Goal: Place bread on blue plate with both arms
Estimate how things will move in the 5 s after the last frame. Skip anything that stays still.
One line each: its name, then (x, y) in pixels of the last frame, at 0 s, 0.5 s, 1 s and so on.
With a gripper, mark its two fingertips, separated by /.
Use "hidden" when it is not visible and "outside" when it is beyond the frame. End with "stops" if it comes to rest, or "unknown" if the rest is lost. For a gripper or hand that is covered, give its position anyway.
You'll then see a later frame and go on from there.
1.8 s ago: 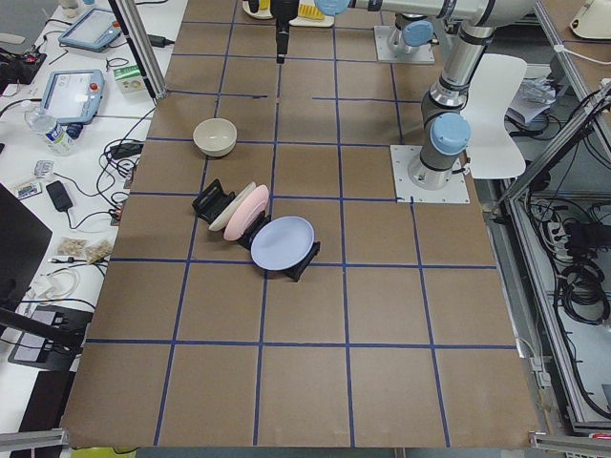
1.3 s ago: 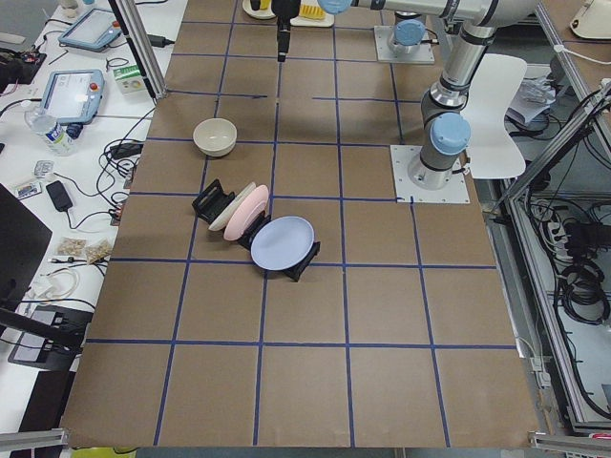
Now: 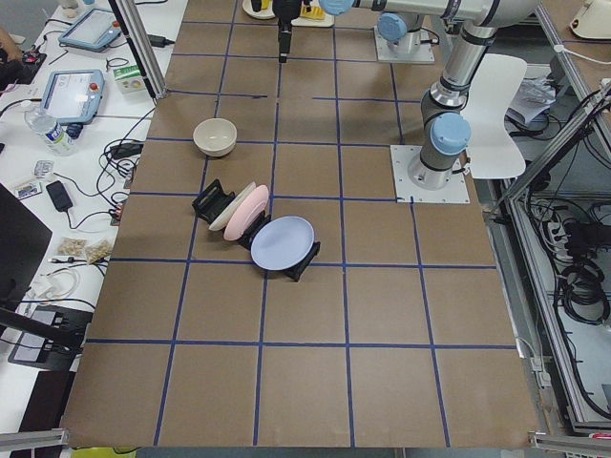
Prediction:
blue plate: (283, 242) (283, 242) (283, 242) (283, 242) (283, 242) (283, 242) (283, 242) (284, 242) (285, 242) (287, 242) (294, 232)
left gripper: (283, 63)/(284, 59) (288, 107)/(292, 101) (294, 151)/(300, 144) (300, 197)/(308, 189) (306, 247)/(316, 239) (306, 263)/(316, 254) (305, 271)/(314, 263) (305, 269)/(312, 262) (305, 265)/(310, 260) (305, 260)/(309, 256) (313, 247)/(317, 243)

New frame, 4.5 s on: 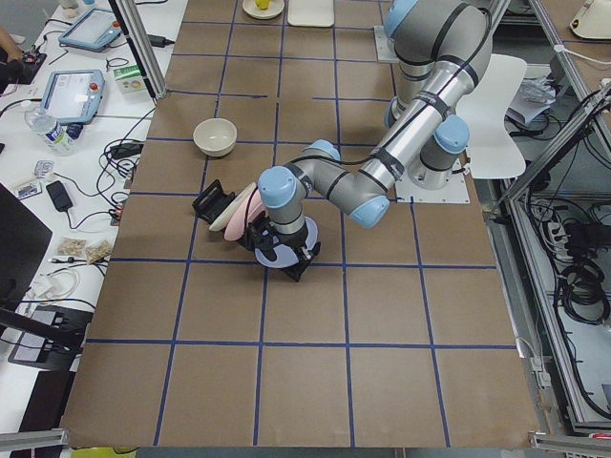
blue plate: (286, 242) (293, 233) (296, 209) (286, 151) (266, 91) (267, 89) (270, 90) (276, 94) stops
yellow ridged bread: hidden hidden hidden hidden hidden hidden hidden (288, 10) (287, 34) (286, 64) (284, 86)
left gripper: (305, 261)/(308, 258) (313, 248)/(316, 244) (315, 222)/(319, 218) (301, 165)/(304, 161) (268, 107)/(268, 103) (266, 106)/(266, 102) (265, 107)/(266, 103) (268, 111)/(269, 105) (271, 102)/(272, 96) (275, 89)/(275, 84) (278, 80)/(278, 74)
right gripper: outside outside outside outside outside outside outside (284, 14)/(285, 8) (283, 37)/(284, 30) (282, 67)/(283, 60) (279, 88)/(282, 82)

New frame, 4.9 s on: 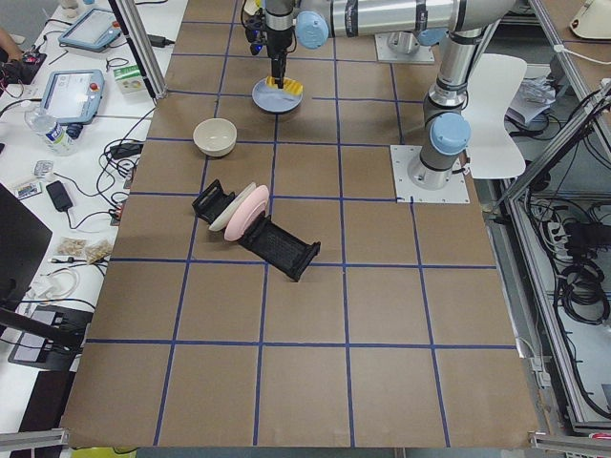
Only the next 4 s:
right gripper: (281, 89)/(282, 82) (275, 85)/(284, 81) (272, 78)/(287, 77) (275, 64)/(287, 63) stops

